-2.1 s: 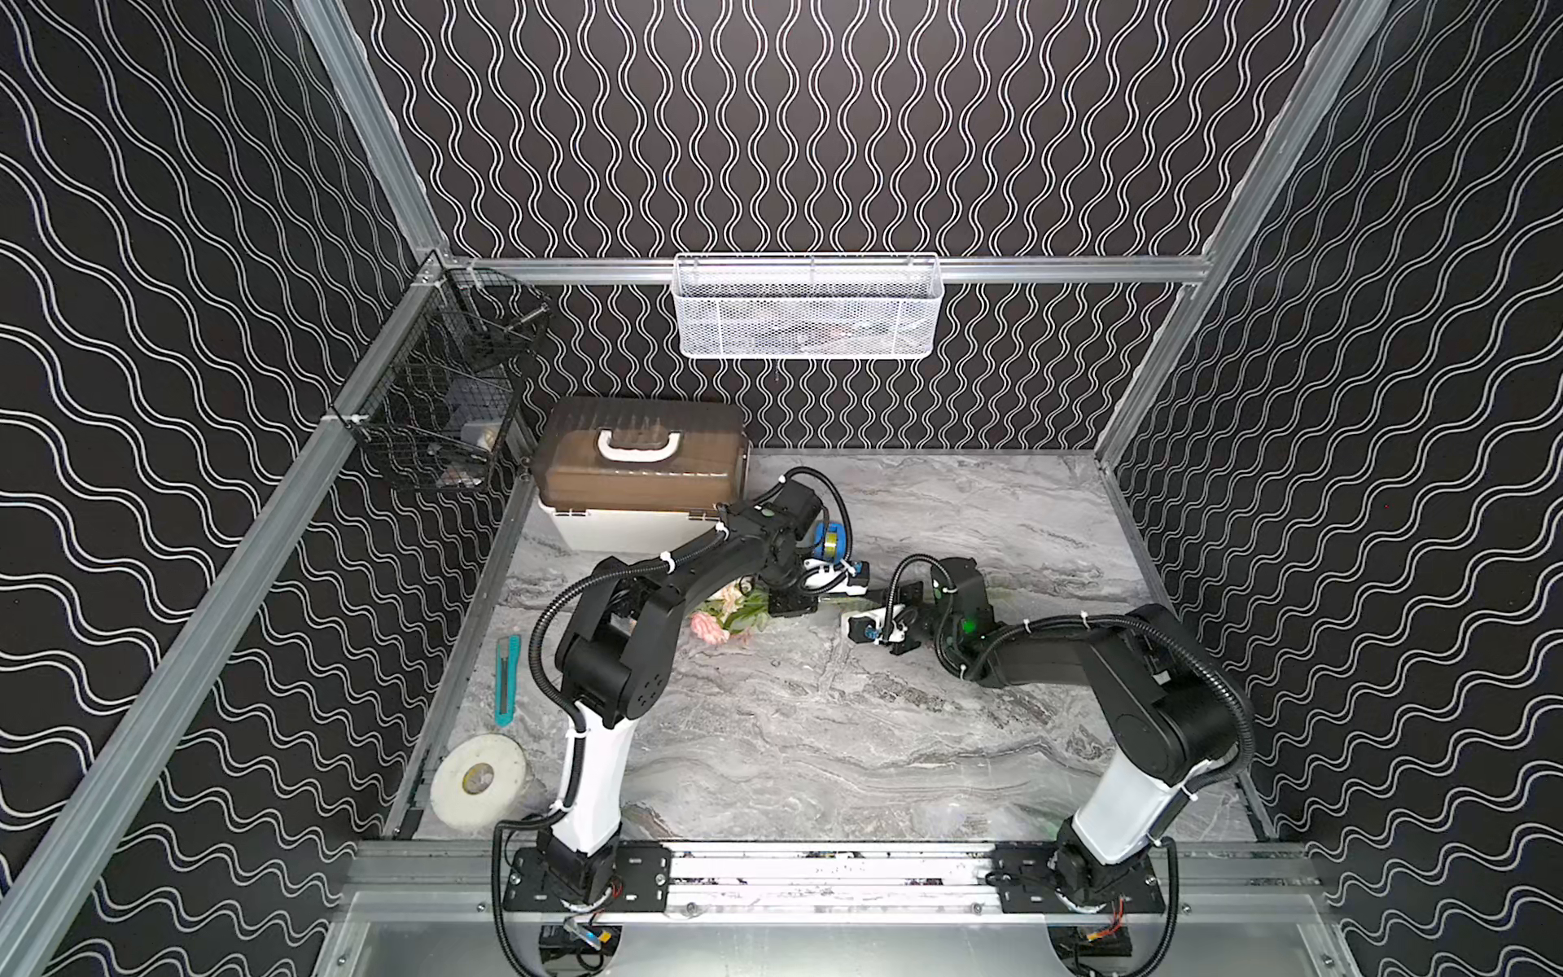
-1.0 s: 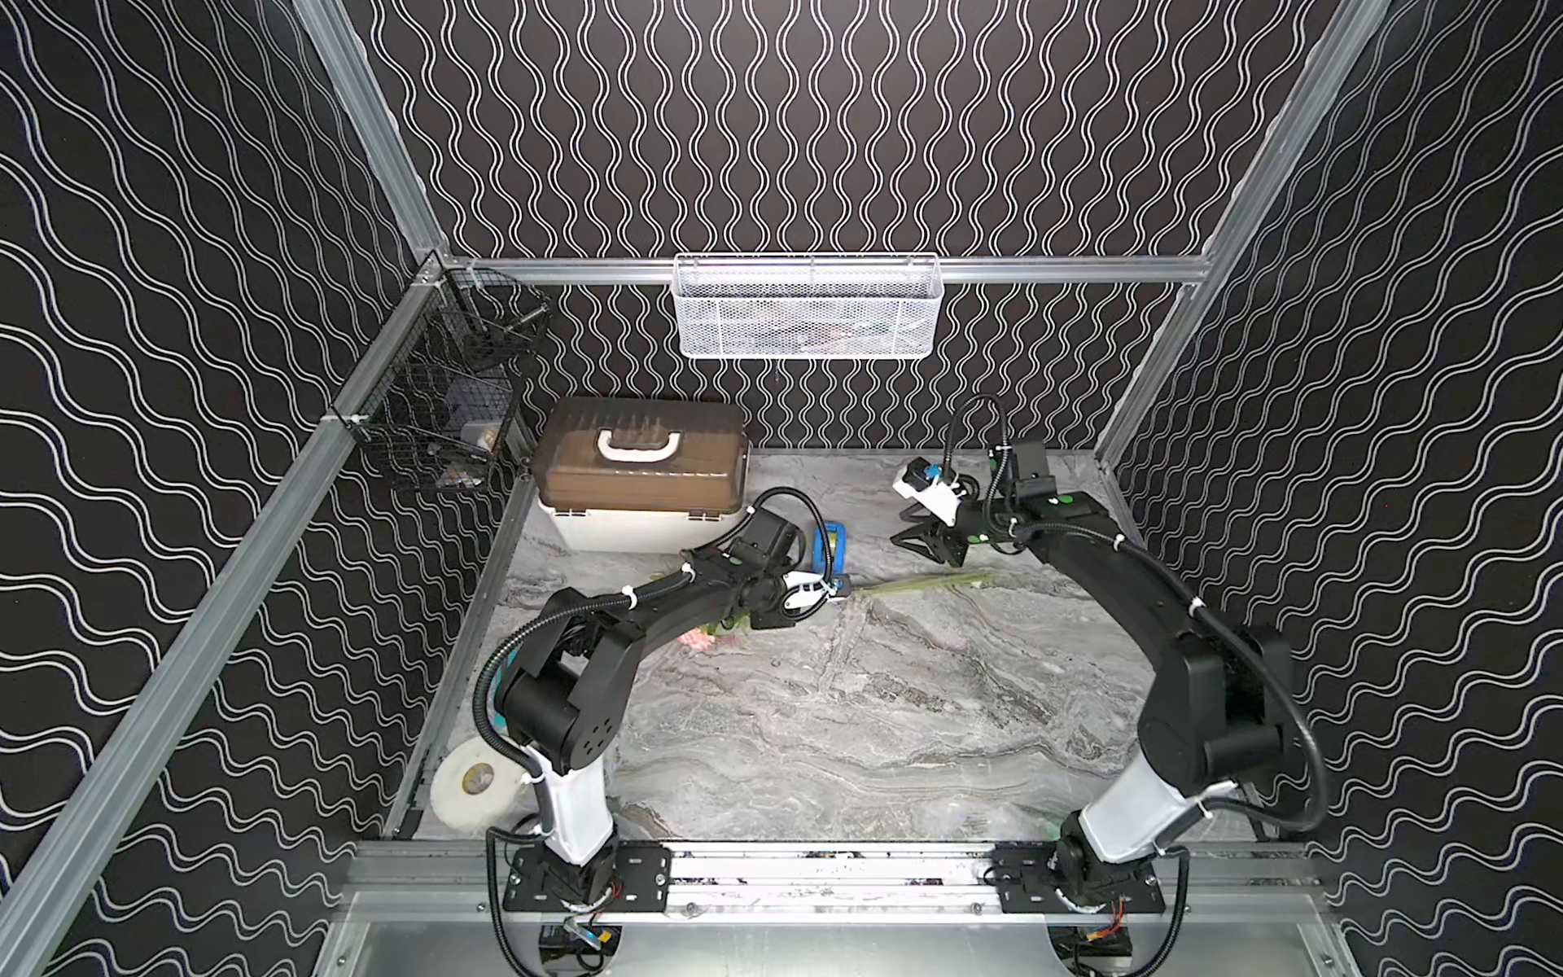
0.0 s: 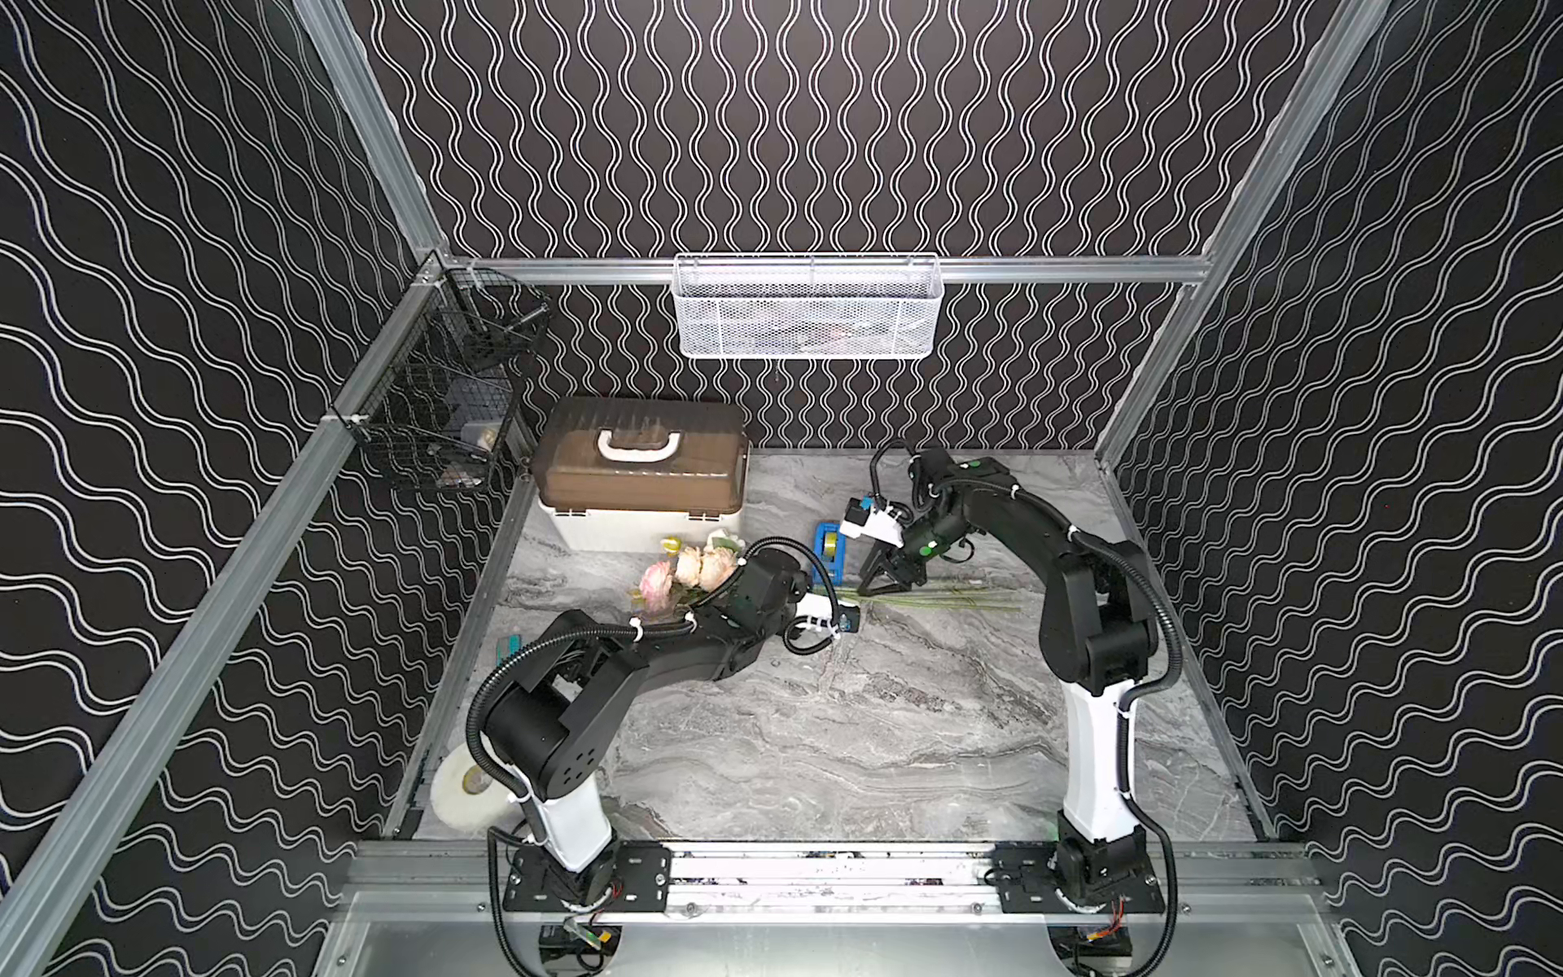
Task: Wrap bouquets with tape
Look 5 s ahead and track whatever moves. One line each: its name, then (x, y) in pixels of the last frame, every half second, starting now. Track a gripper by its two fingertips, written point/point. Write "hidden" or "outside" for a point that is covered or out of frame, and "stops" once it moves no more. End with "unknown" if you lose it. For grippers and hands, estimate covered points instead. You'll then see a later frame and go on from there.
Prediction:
robot's right gripper: (862, 593)/(863, 577) (860, 595)/(861, 580) (862, 593)/(863, 573) (856, 604)/(857, 578) (862, 591)/(866, 555) (860, 606)/(861, 569) (854, 618)/(852, 584) (859, 616)/(856, 594) (861, 610)/(860, 607) stops

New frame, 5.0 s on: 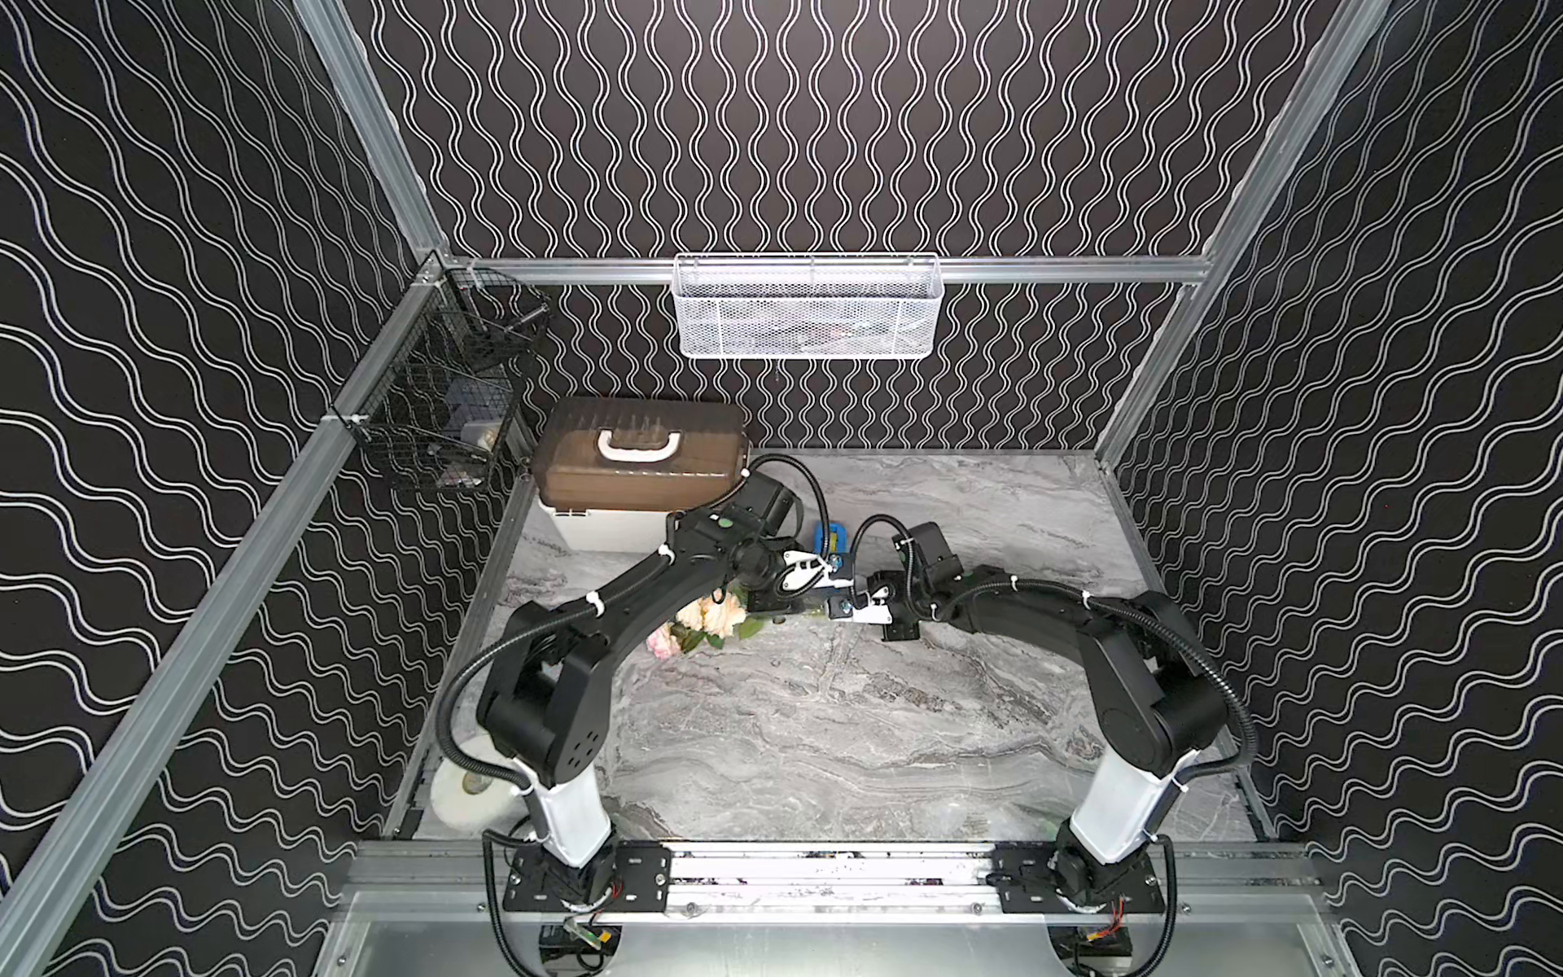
robot's left gripper: (801, 576)/(800, 609) (799, 592)/(799, 623) (801, 602)/(801, 627) (802, 611)/(802, 615) (800, 605)/(800, 610) (799, 619)/(799, 624) (801, 627)/(800, 632) stops
robot's right gripper: (857, 615)/(857, 612) (853, 604)/(853, 601) (852, 597)/(852, 594) (850, 607)/(850, 592) (876, 613)/(902, 555) (922, 499)/(981, 491) (872, 561)/(894, 572) (834, 572)/(849, 584) (823, 584)/(833, 593) (822, 585)/(823, 586) (833, 603)/(834, 604)

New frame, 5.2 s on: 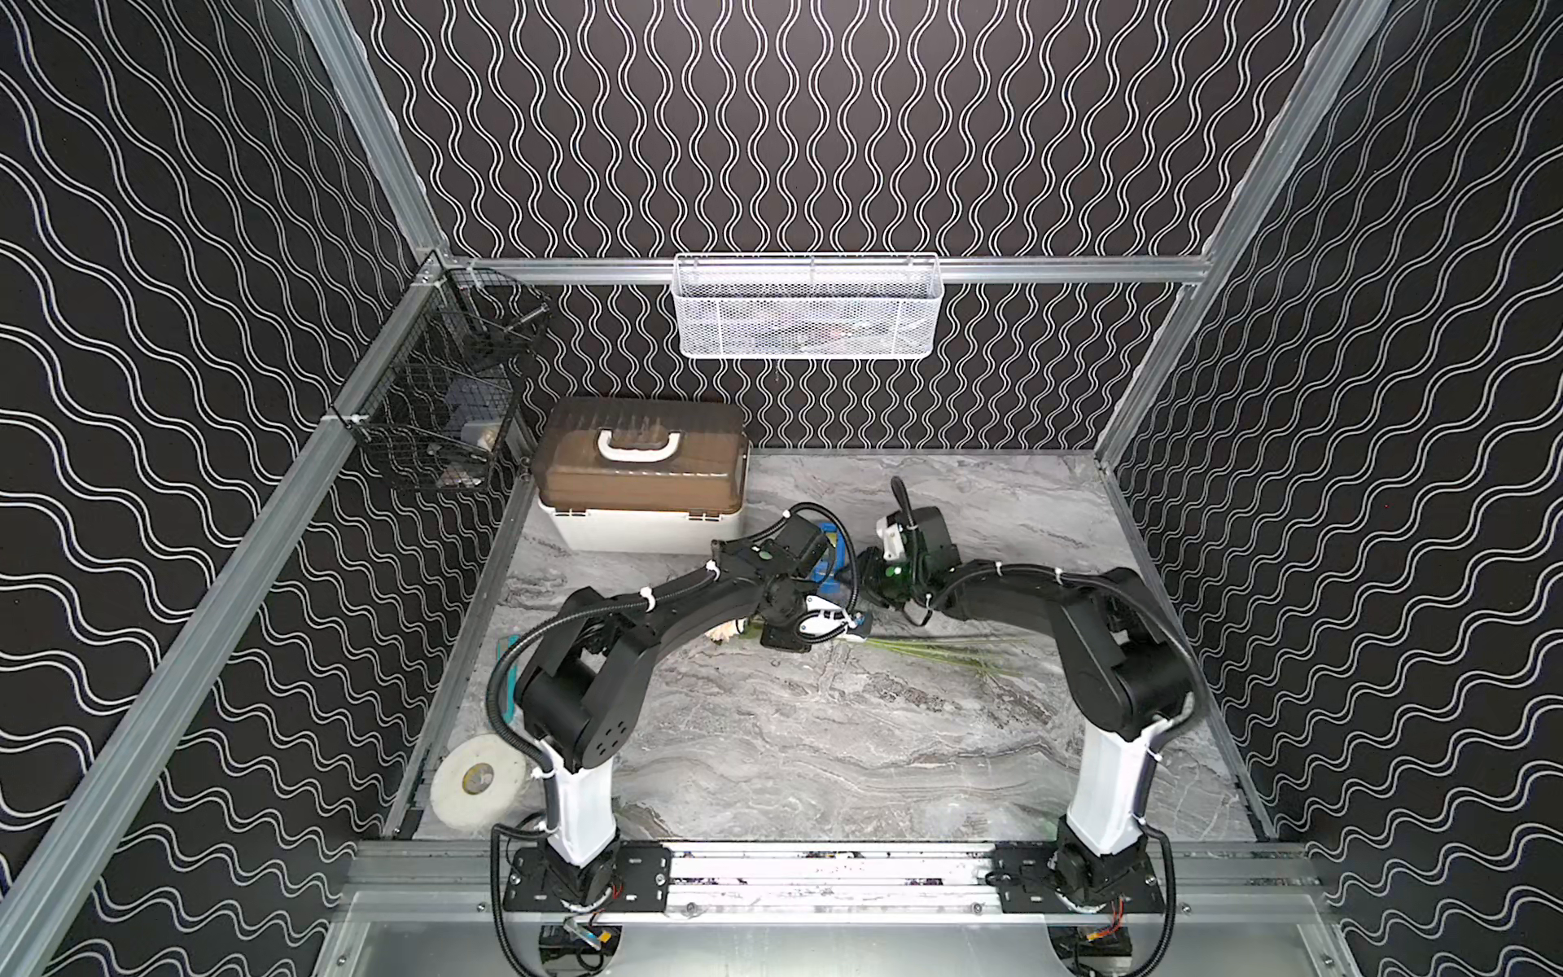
pink and white flower bouquet: (821, 630) (831, 638) (835, 652) (833, 654) (829, 649) (846, 615) (868, 589) (881, 585) (867, 581) stops
robot's left gripper: (810, 632)/(809, 637) (808, 631)/(806, 636) (812, 641)/(809, 646) (806, 639)/(804, 644) (807, 630)/(805, 635) (822, 552)/(824, 614) (814, 607)/(836, 654) (851, 593)/(871, 639) (860, 594)/(875, 630) (862, 594)/(874, 620) (863, 599)/(868, 609)
robot's right gripper: (836, 575)/(847, 583) (889, 540)/(932, 546) (876, 642)/(915, 641) (858, 676)/(892, 669) (860, 689)/(863, 687) (873, 667)/(876, 666) (902, 650)/(904, 648) (907, 652)/(909, 650) (891, 650)/(893, 649) stops

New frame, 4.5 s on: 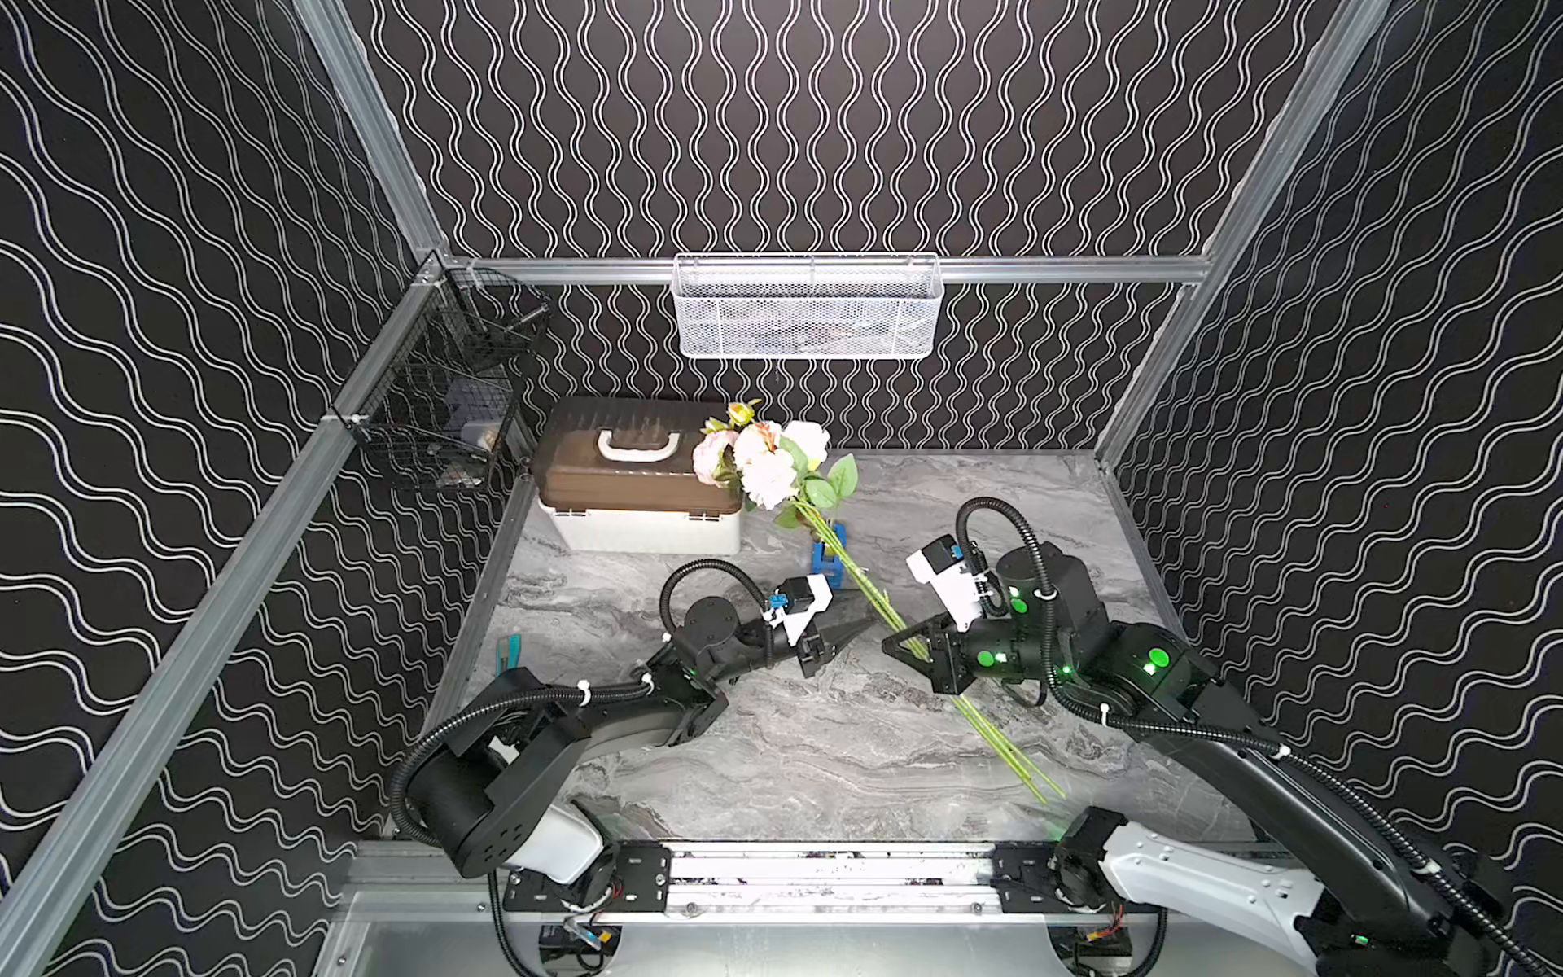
pink and white flower bouquet: (862, 579) (864, 576) (871, 576) (879, 585) (880, 593) (883, 604) (887, 616) (879, 586) (871, 556) (863, 531) (856, 522)
robot's left gripper: (862, 594)/(874, 620) (863, 599)/(868, 609) (858, 604)/(859, 606) (844, 605)/(845, 607) (831, 598)/(832, 600) (861, 586)/(862, 588) (885, 575)/(893, 589) (863, 539)/(893, 585) (792, 544)/(844, 586) (838, 545)/(861, 555) (855, 551)/(872, 556)
robot's right gripper: (885, 645)/(887, 644) (884, 644)/(886, 643) (889, 637)/(892, 636) (886, 638)/(888, 637) (887, 643)/(889, 642) (876, 659)/(878, 658) (890, 662)/(893, 661) (908, 640)/(911, 639) (903, 619)/(906, 618) (889, 613)/(892, 611) (883, 595)/(886, 593)

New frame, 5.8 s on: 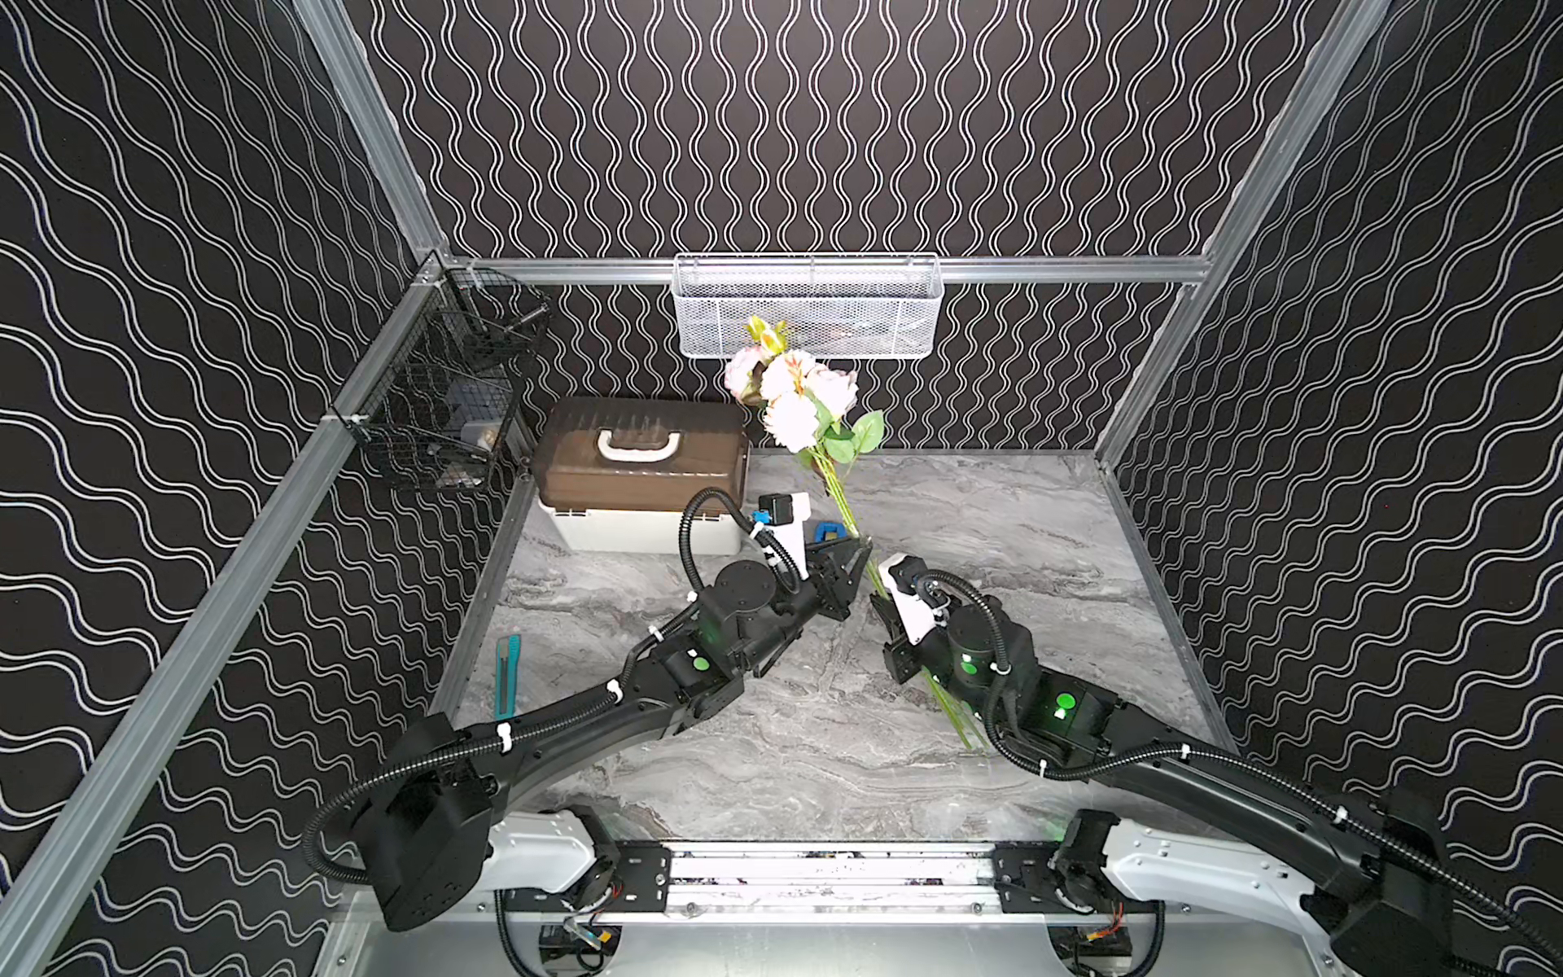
pink and white flower bouquet: (845, 508) (843, 491) (850, 469) (860, 437) (854, 432) (849, 426) (818, 438) (797, 446) (786, 448) (790, 453) (858, 469)
robot's left gripper: (857, 539)/(869, 541) (861, 536)/(867, 537) (856, 530)/(860, 532) (871, 525)/(873, 528) (868, 520)/(870, 524) (860, 505)/(873, 516) (845, 505)/(860, 515) (842, 504)/(856, 512) (830, 504)/(837, 505) (844, 502)/(847, 504) (868, 525)/(871, 529)
robot's right gripper: (872, 598)/(874, 596) (868, 594)/(871, 593) (840, 607)/(890, 576) (852, 620)/(887, 588) (839, 607)/(840, 606) (861, 589)/(863, 588) (858, 587)/(861, 586) (858, 588)/(861, 586) (863, 571)/(867, 569) (840, 578)/(892, 556) (832, 609)/(851, 595)

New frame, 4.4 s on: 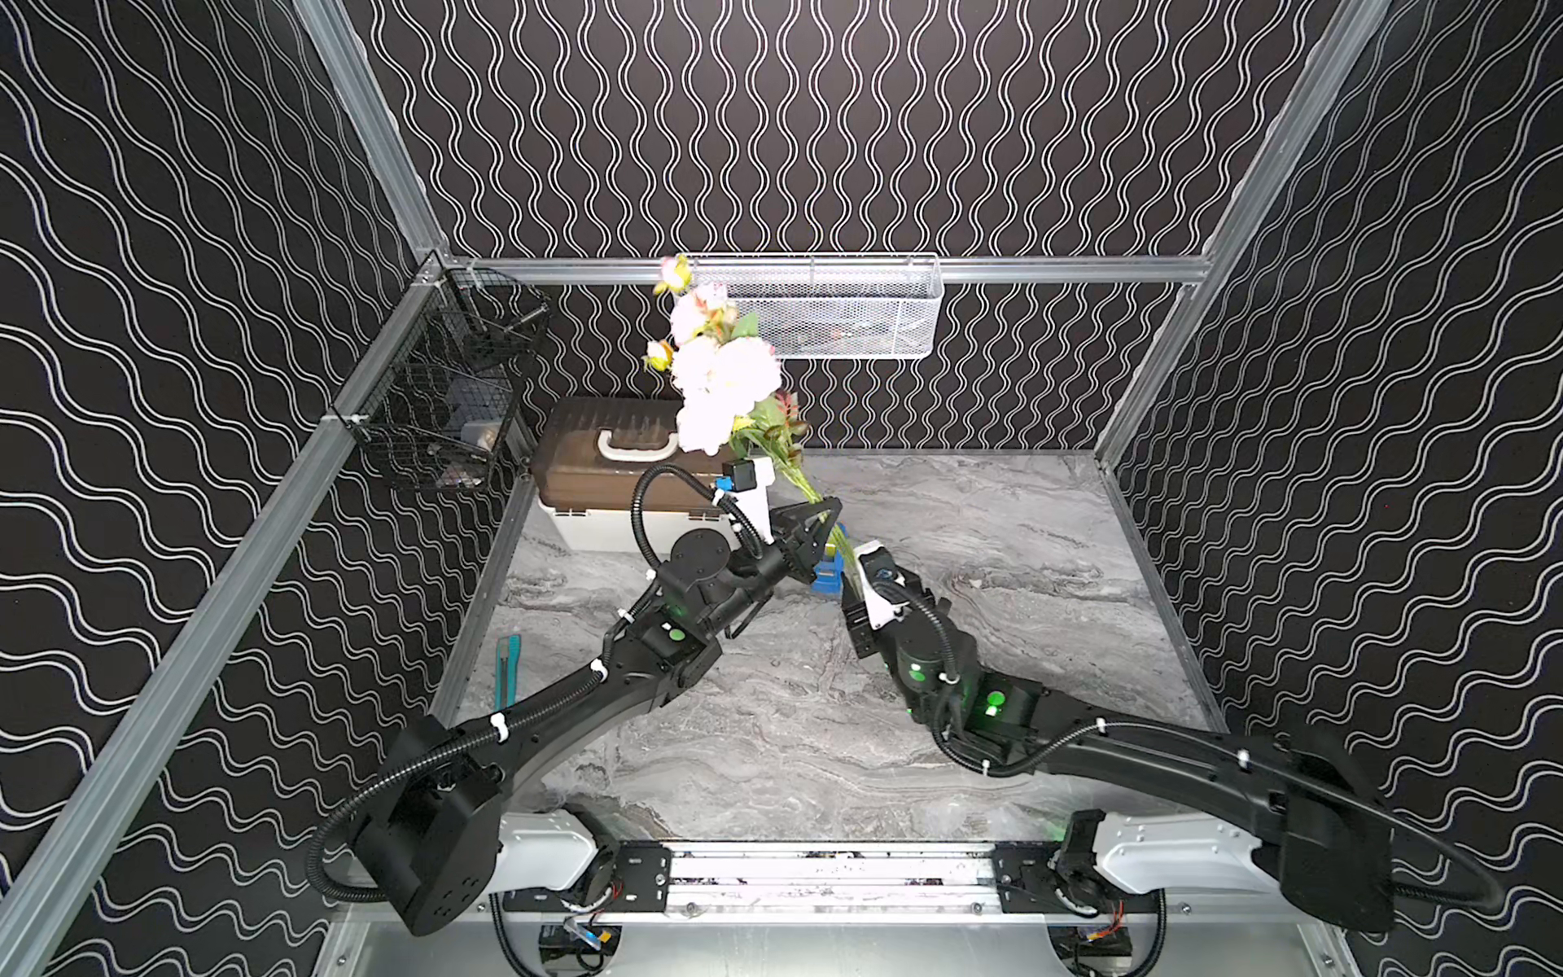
pink and white flower bouquet: (777, 449) (845, 466) (913, 482) (951, 560) (956, 605) stops
robot's left gripper: (835, 501)/(839, 502) (869, 524)/(871, 527) (813, 517)/(858, 557) (710, 603)/(769, 619) (638, 594)/(708, 588) (688, 555)/(756, 563) (653, 566)/(720, 573) (655, 567)/(720, 577) (607, 581)/(669, 578) (603, 589)/(656, 585) (626, 586)/(683, 591)
robot's right gripper: (846, 573)/(883, 559) (831, 608)/(863, 586) (876, 590)/(878, 589) (945, 663)/(947, 663) (944, 673)/(947, 674) (934, 660)/(950, 664) (922, 619)/(970, 628) (947, 575)/(1010, 576) (997, 591)/(1061, 600) (995, 582)/(1057, 594) (1015, 583)/(1073, 598)

